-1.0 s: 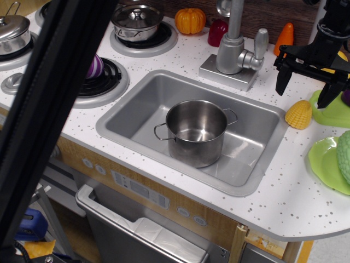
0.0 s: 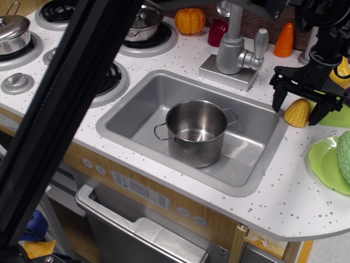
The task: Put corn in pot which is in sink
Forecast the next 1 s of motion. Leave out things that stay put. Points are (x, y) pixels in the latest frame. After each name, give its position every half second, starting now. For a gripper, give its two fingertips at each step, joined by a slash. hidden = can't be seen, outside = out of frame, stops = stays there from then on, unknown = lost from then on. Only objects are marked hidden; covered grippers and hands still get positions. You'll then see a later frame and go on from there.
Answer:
yellow toy corn: (297, 113) (295, 111) (274, 104)
black robot gripper: (276, 111)/(312, 124) (278, 113)/(307, 123) (258, 103)/(285, 117)

